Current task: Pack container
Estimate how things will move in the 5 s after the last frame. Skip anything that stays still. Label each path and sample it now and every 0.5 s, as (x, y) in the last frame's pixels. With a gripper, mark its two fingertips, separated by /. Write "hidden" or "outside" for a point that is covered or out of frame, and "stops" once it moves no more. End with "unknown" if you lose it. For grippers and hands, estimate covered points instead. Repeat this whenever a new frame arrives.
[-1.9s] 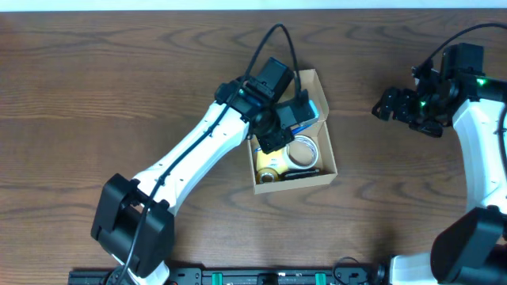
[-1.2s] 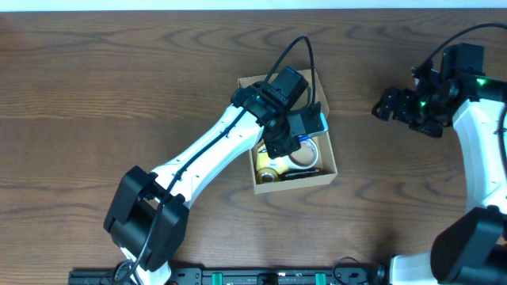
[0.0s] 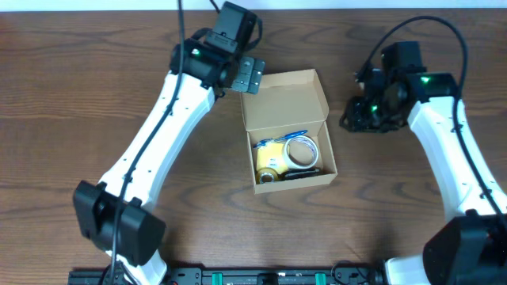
robot's left gripper: (209, 63)/(250, 74) (205, 65)/(247, 73) (204, 66)/(247, 74) (204, 66)/(246, 74) (208, 68)/(250, 76) (216, 71)/(258, 81) (216, 70)/(258, 81) (218, 68)/(258, 79) (215, 74)/(255, 86) stops
robot's right gripper: (342, 123)/(354, 124) (316, 146)/(316, 146) (319, 171)/(319, 171) (311, 180)/(311, 180) (297, 178)/(307, 175) (292, 163)/(305, 159) (291, 159)/(304, 155) (296, 155)/(307, 151) (296, 157)/(306, 155) (300, 155)/(308, 153) (308, 164)/(308, 164)

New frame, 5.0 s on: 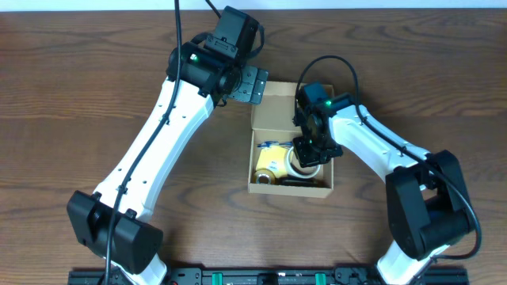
cardboard box with lid: (292, 139) (298, 142) (297, 138) (295, 136) (295, 136) (295, 136) (295, 136) (299, 135) (302, 136) stops
white tape roll: (303, 162) (308, 165) (308, 160) (308, 156) (308, 156) (308, 156) (308, 156) (310, 157) (312, 158) stops
yellow sticky note pad: (273, 162) (279, 166) (279, 164) (280, 162) stops
small clear tape roll: (264, 178) (271, 183) (273, 182) (276, 181) stops
black stapler: (299, 182) (306, 186) (308, 181) stops
robot's left gripper: (215, 74)/(255, 86) (215, 74)/(255, 86) (212, 73)/(251, 85) (178, 79)/(216, 83) (180, 113)/(210, 114) (213, 115)/(214, 115) (240, 109)/(241, 109) (249, 107)/(249, 107) (257, 109)/(258, 109) stops
robot's right gripper: (308, 164)/(308, 164) (315, 162)/(315, 162) (302, 123)/(316, 120) (360, 90)/(377, 89) (367, 93)/(377, 93) (364, 91)/(365, 91) (368, 86)/(368, 86) (356, 102)/(356, 102) (348, 104)/(348, 104) (343, 104)/(343, 104) (337, 120)/(337, 120)

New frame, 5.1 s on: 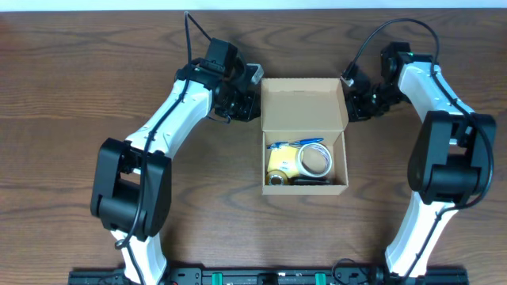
cardboard box with lid: (304, 136) (304, 136) (303, 135) (302, 135) (301, 134) (301, 132) (303, 137) (305, 142) (306, 149) (307, 157) (307, 159)
robot's left gripper: (259, 114)/(259, 114) (242, 107)/(242, 108) (248, 110)/(249, 110) (255, 116)/(255, 117) (255, 121)/(255, 121) (260, 117)/(260, 117) (271, 103)/(271, 103) (271, 106)/(271, 106) (288, 145)/(288, 145) (283, 163)/(284, 164) (278, 163)/(278, 163)
robot's right gripper: (337, 118)/(337, 118) (347, 117)/(347, 117) (341, 111)/(341, 111) (345, 115)/(345, 115) (331, 113)/(331, 113) (328, 109)/(328, 109) (326, 108)/(326, 108) (336, 88)/(338, 87) (354, 76)/(376, 80) (354, 97)/(371, 100) (339, 119)/(340, 119)

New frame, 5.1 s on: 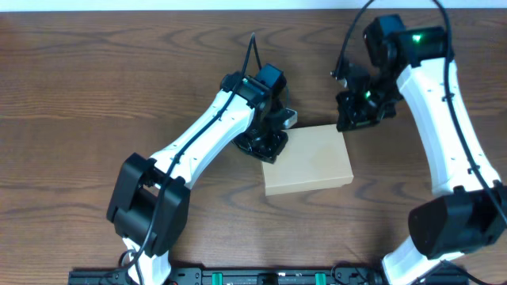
robot's left gripper: (273, 162)/(274, 162) (277, 161)/(277, 161) (276, 162)/(277, 163) (275, 165)/(276, 165) (277, 163)/(278, 164) (254, 142)/(255, 143) (246, 150)/(247, 150) (250, 153)/(250, 153) (253, 149)/(254, 149) (249, 144)/(250, 145) (204, 125)/(237, 131)
robot's right gripper: (340, 128)/(341, 128) (348, 170)/(350, 170) (341, 173)/(343, 173) (336, 180)/(338, 180) (327, 177)/(329, 177) (332, 151)/(336, 151) (363, 146)/(363, 146) (358, 152)/(358, 152) (345, 154)/(345, 154) (339, 152)/(343, 153) (353, 136)/(383, 145)

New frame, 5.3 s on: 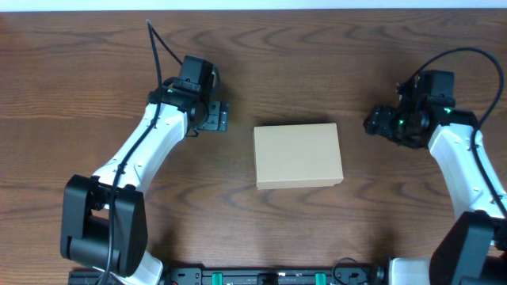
robot's left gripper: (189, 114)/(220, 118) (171, 58)/(211, 62) (181, 34)/(223, 38) (173, 10)/(223, 29) (35, 140)/(116, 151) (63, 191)/(126, 186) (101, 152)/(150, 150) (115, 159)/(158, 159) stops
robot's right gripper: (367, 122)/(392, 131) (378, 69)/(416, 78) (379, 65)/(417, 74) (379, 65)/(417, 74) (379, 65)/(418, 74) (379, 65)/(418, 73) (379, 65)/(418, 74) (379, 65)/(418, 74) (379, 65)/(418, 74) (383, 66)/(422, 75) (401, 57)/(452, 62)

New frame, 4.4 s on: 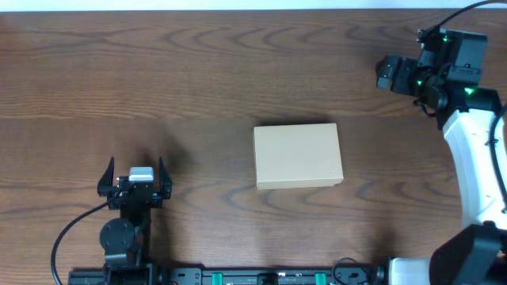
robot's right gripper: (379, 65)/(418, 74) (395, 63)/(440, 70) (441, 130)/outside (418, 131)/(473, 140) (390, 132)/(438, 134) (373, 144)/(419, 142) (360, 159)/(403, 156) stops

